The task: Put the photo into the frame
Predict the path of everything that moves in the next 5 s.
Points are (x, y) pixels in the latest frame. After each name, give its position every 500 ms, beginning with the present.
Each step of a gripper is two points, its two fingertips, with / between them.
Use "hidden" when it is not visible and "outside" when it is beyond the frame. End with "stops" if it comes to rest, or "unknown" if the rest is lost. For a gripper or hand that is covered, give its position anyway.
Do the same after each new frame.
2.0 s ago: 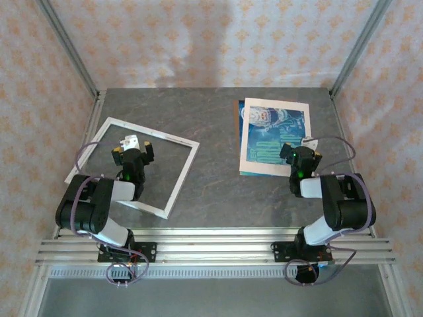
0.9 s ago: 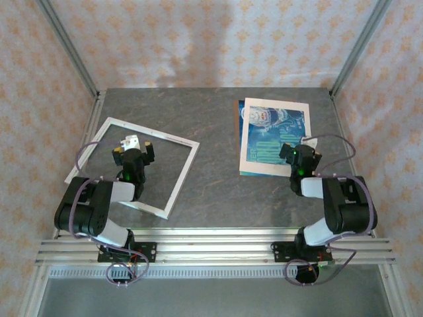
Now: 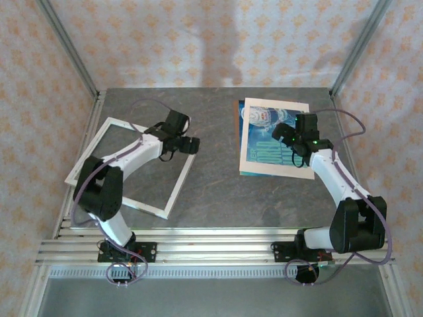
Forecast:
white picture frame: (135, 164) (137, 165) (140, 165) (149, 162) (157, 159) (157, 159) (159, 158) (169, 152) (177, 148) (180, 146) (180, 146)
robot's left gripper: (174, 140)/(194, 144) (187, 153)/(198, 157) (197, 160)/(200, 161) (208, 171)/(212, 174) (175, 150)/(196, 154) (145, 154)/(165, 144) (146, 153)/(164, 140) (142, 148)/(157, 132) (149, 144)/(164, 129) (186, 126)/(204, 116) (239, 134)/(258, 129)
robot's right gripper: (280, 132)/(300, 143) (276, 142)/(295, 154) (268, 143)/(287, 154) (249, 139)/(269, 145) (217, 144)/(233, 144) (203, 160)/(217, 154) (208, 158)/(214, 156) (218, 168)/(223, 166) (220, 171)/(227, 171) (243, 146)/(258, 151) (303, 140)/(316, 153)

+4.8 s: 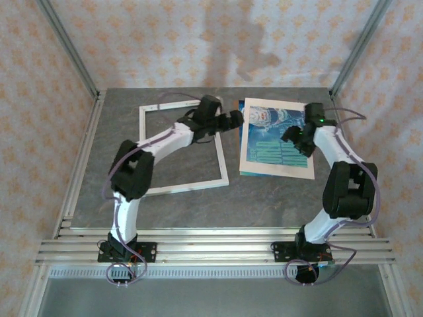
clear plastic sheet: (277, 136) (277, 136) (277, 136) (277, 136) (277, 135) (278, 133) (280, 131) (281, 130) (282, 129) (264, 119) (231, 103)
robot's left gripper: (222, 126)/(240, 119) (251, 144)/(269, 139) (249, 149)/(267, 144) (249, 149)/(268, 145) (248, 148)/(266, 144) (248, 148)/(267, 144) (248, 148)/(267, 144) (248, 149)/(266, 146) (247, 149)/(266, 146) (242, 142)/(261, 139) (179, 122)/(195, 110)
robot's right gripper: (285, 140)/(300, 150) (310, 145)/(323, 158) (309, 147)/(322, 159) (306, 147)/(319, 159) (302, 143)/(315, 155) (300, 140)/(311, 153) (301, 126)/(309, 138) (301, 125)/(308, 137) (309, 130)/(311, 132) (311, 128)/(311, 128) (277, 86)/(277, 86)

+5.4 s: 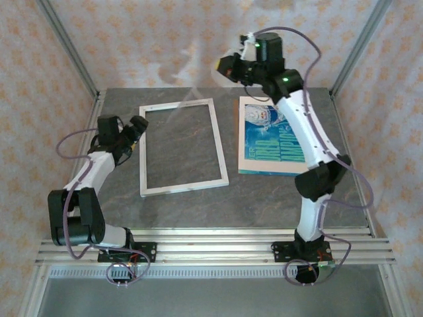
clear plastic sheet: (206, 90) (164, 108) (153, 131) (164, 144) (173, 147) (177, 145) (179, 143) stops
robot's left gripper: (135, 141)/(145, 123) (104, 156)/(108, 135) (107, 155)/(112, 134) (125, 150)/(135, 132) (140, 157)/(151, 140) (140, 153)/(152, 138) stops
robot's right gripper: (217, 67)/(217, 67) (162, 82)/(162, 82) (158, 121)/(158, 121) (186, 145)/(186, 145) (193, 153)/(193, 153) (187, 142)/(196, 148) (186, 133)/(195, 137) (185, 131)/(194, 135) (182, 131)/(188, 135) (183, 133)/(187, 136) (188, 133)/(188, 133)

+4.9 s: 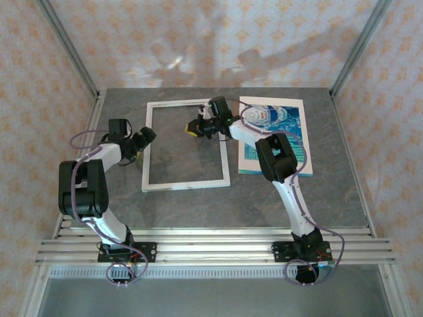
robot's left gripper: (139, 151)/(153, 136) (128, 147)/(141, 131) (125, 148)/(137, 131) (126, 149)/(138, 132) stops
robot's right gripper: (185, 131)/(185, 131) (192, 127)/(192, 127) (200, 130)/(200, 130) (207, 131)/(207, 131) (205, 126)/(205, 126) (207, 129)/(207, 129) stops

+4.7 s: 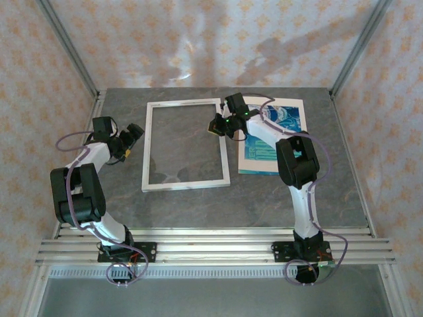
robot's left gripper: (129, 150)/(141, 133) (129, 149)/(141, 132) (129, 149)/(141, 132) (131, 150)/(142, 133) (131, 150)/(142, 133) (132, 150)/(144, 133) (134, 150)/(146, 133) (139, 150)/(152, 134) (176, 131)/(194, 121) (234, 131)/(254, 127) (248, 151)/(268, 146)
robot's right gripper: (209, 130)/(209, 130) (209, 131)/(209, 131) (208, 130)/(208, 130) (206, 129)/(210, 132) (208, 131)/(220, 135) (220, 128)/(233, 132) (212, 136)/(226, 139) (209, 140)/(223, 142) (230, 131)/(245, 135) (295, 142)/(308, 152) (305, 147)/(316, 158)

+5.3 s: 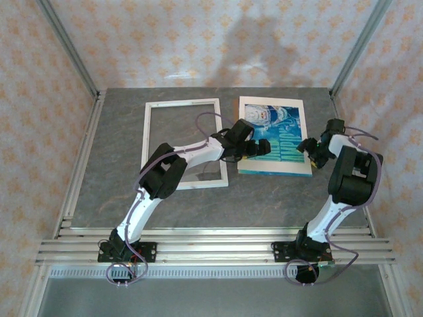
robot's right gripper: (300, 151)/(311, 161) (300, 152)/(312, 162) (300, 151)/(310, 161) (299, 142)/(309, 152) (299, 141)/(309, 151) (292, 143)/(304, 149) (298, 143)/(308, 146) (295, 144)/(307, 150) (300, 139)/(307, 147) (301, 133)/(306, 144) (303, 137)/(306, 145)

